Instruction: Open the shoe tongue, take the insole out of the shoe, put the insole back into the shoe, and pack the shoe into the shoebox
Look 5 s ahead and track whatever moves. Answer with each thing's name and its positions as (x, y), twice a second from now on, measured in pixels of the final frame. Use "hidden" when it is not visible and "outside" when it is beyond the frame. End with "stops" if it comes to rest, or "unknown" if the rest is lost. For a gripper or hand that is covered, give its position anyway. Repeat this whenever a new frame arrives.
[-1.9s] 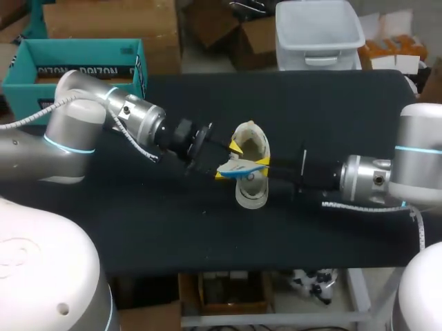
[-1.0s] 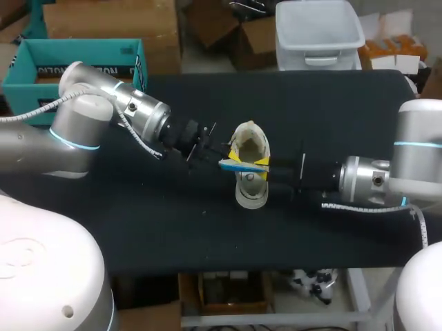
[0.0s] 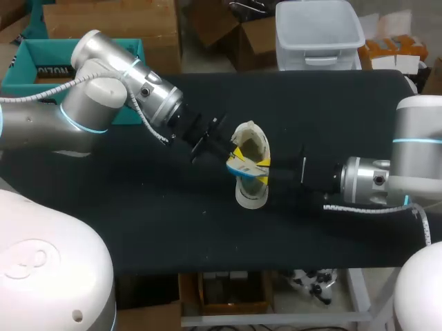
robot's right gripper: (260, 173) (258, 172) (258, 168) (257, 167) (259, 169) (260, 169) (257, 172) (255, 174) (257, 169) (256, 167) (256, 165)

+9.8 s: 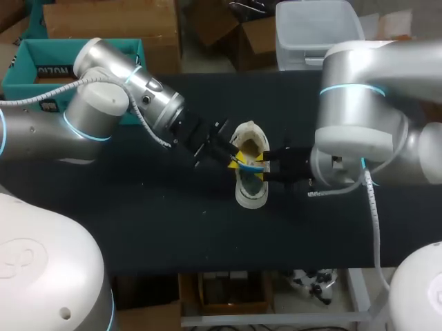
robot's left gripper: (241, 162) (241, 163) (242, 164) (243, 166) (242, 164) (244, 162) (244, 162) (245, 164) (245, 165) (238, 160) (224, 147)

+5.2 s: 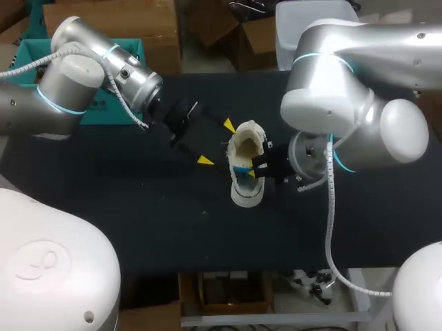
white and blue insole: (246, 160) (247, 160) (249, 163) (250, 165) (250, 166) stops
robot's left gripper: (221, 144) (220, 146) (217, 142) (215, 144) (215, 147) (210, 149) (207, 146) (208, 147) stops
robot's right gripper: (253, 171) (256, 172) (261, 179) (260, 182) (260, 180) (255, 180) (254, 181) (251, 185) (253, 185) (267, 176) (278, 164)

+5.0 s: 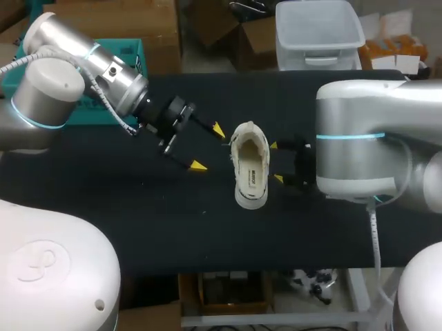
robot's left gripper: (211, 149) (208, 154) (208, 153) (212, 153) (216, 155) (227, 152) (232, 152) (231, 156) (230, 154) (229, 156) (234, 152)
robot's right gripper: (278, 164) (285, 155) (287, 153) (296, 147) (294, 144) (293, 142) (295, 141) (298, 134) (296, 133) (302, 132) (304, 133)

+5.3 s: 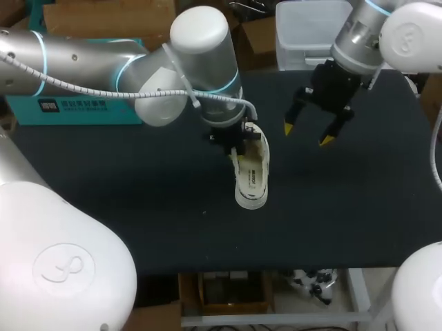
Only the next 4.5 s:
black and white canvas shoe: (251, 165) (238, 149) (219, 126) (193, 88) (146, 56) (109, 43) (89, 40) (83, 46) (86, 61) (91, 77)
white and blue insole: (251, 169) (238, 153) (219, 131) (191, 95) (145, 64) (108, 52) (88, 48) (82, 54) (85, 69) (90, 84)
robot's left gripper: (236, 154) (236, 139) (211, 113) (181, 67) (132, 29) (96, 23) (75, 15) (70, 28) (76, 43) (86, 49)
robot's right gripper: (308, 135) (308, 136) (305, 133) (298, 131) (292, 128) (288, 135) (289, 135) (288, 130) (285, 135) (289, 138)

